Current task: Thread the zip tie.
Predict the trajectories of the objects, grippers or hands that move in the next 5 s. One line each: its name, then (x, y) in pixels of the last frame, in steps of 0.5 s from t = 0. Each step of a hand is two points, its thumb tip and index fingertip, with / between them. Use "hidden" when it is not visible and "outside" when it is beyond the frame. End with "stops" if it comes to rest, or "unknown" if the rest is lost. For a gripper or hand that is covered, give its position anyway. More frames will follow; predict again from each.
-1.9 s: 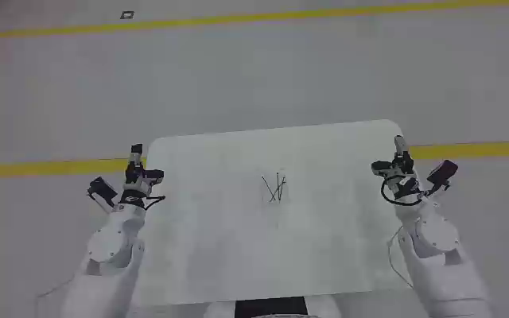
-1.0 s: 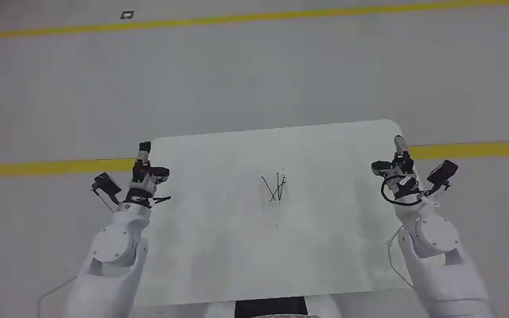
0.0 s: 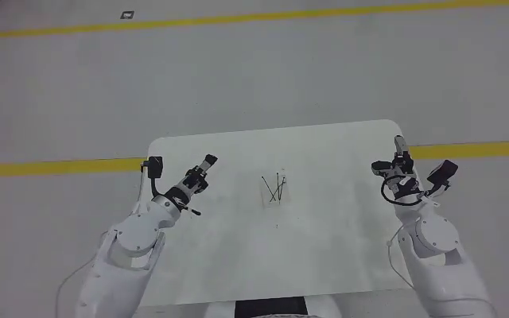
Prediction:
left robot hand: (206, 185)/(213, 157) (222, 183)/(239, 158) (236, 186)/(252, 169) (246, 185)/(263, 170) (269, 186)/(287, 176) (269, 186)/(287, 176) (271, 188)/(289, 180) (276, 186)/(293, 180) (282, 185)/(297, 180) stops

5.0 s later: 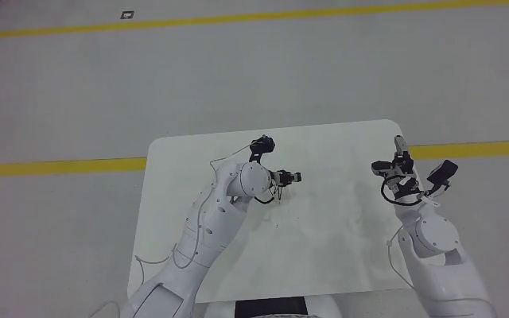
left robot hand: (285, 182)/(300, 177) (285, 185)/(300, 181) (285, 187)/(300, 183) (286, 188)/(301, 183) (286, 187)/(296, 184) (283, 187)/(287, 185) stops

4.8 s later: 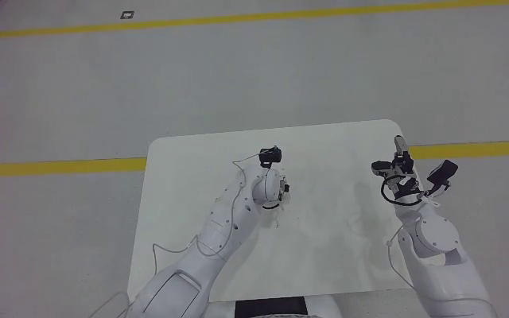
black zip tie: (278, 187) hidden hidden (275, 189) (272, 190) (268, 191) (265, 201) (262, 212) (259, 223) stops
left robot hand: (283, 188)/(287, 188) (283, 188)/(286, 188) (282, 190)/(286, 189) (279, 192)/(282, 192) (272, 192)/(276, 192) (266, 192)/(270, 192) (264, 202)/(267, 202) (261, 211)/(264, 213) (258, 220)/(261, 223) stops

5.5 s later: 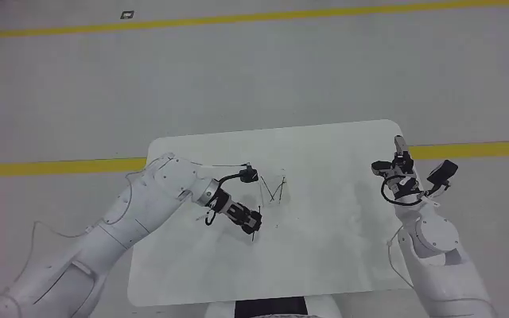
black zip tie: (256, 223) (258, 218) (261, 208) (265, 204) (269, 199) (270, 200) (270, 200) (270, 200) (267, 201) (254, 210) (249, 216)
left robot hand: (255, 221)/(258, 223) (257, 216)/(260, 218) (261, 207)/(264, 208) (264, 202)/(267, 204) (268, 197)/(271, 199) (269, 198)/(271, 200) (269, 198)/(271, 200) (269, 198)/(271, 200) (266, 200)/(268, 201) (253, 208)/(256, 210) (248, 214)/(251, 216)
right robot hand: (373, 166)/(398, 137) (373, 166)/(398, 137) (373, 166)/(398, 137) (373, 166)/(398, 137) (373, 166)/(398, 137) (373, 166)/(398, 137) (366, 165)/(386, 136) (349, 165)/(355, 137) (337, 168)/(335, 145) stops

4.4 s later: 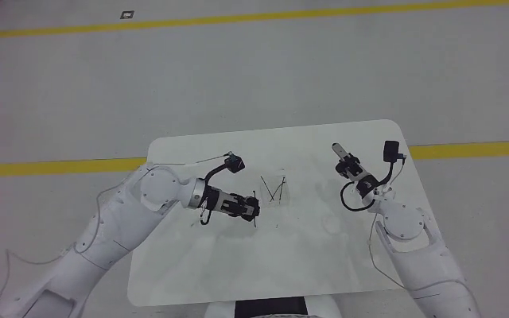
black zip tie: (254, 208) (250, 214) (246, 220) (246, 221) (246, 221) (243, 227) (237, 228) stops
left robot hand: (254, 207)/(257, 208) (249, 212)/(252, 214) (245, 217)/(247, 220) (245, 218)/(248, 221) (246, 219)/(248, 221) (242, 225)/(245, 227) (237, 225)/(239, 227) stops
right robot hand: (337, 168)/(335, 145) (337, 168)/(335, 145) (335, 168)/(332, 145) (323, 167)/(316, 148) (312, 167)/(301, 150) (307, 167)/(295, 151) (301, 172)/(289, 157) (287, 183)/(275, 171) (268, 199)/(260, 187) (256, 207)/(250, 195) (251, 210)/(245, 198)

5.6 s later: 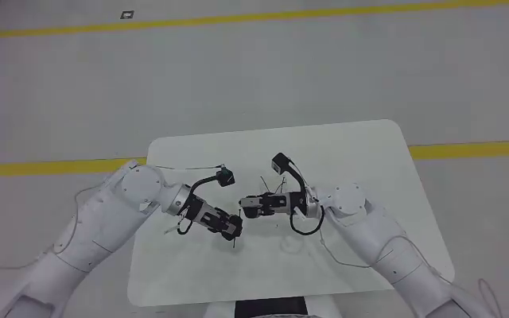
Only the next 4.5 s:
black zip tie: (237, 228) (237, 228) (237, 228) (237, 228) (239, 225) (241, 222) (250, 206) (260, 189) (266, 180) (270, 174)
left robot hand: (236, 225)/(239, 227) (236, 225)/(239, 227) (236, 225)/(239, 227) (236, 225)/(239, 227) (236, 223)/(240, 230) (236, 220)/(242, 233) (234, 217)/(242, 235) (232, 210)/(242, 228) (234, 197)/(243, 209) (235, 189)/(244, 198)
right robot hand: (246, 212)/(239, 202) (243, 215)/(238, 206) (242, 215)/(238, 209) (241, 215)/(239, 210) (243, 212)/(241, 208) (245, 209)/(243, 205) (255, 196)/(253, 192) (268, 181)/(267, 176) (276, 174)/(276, 169) (281, 169)/(281, 164)

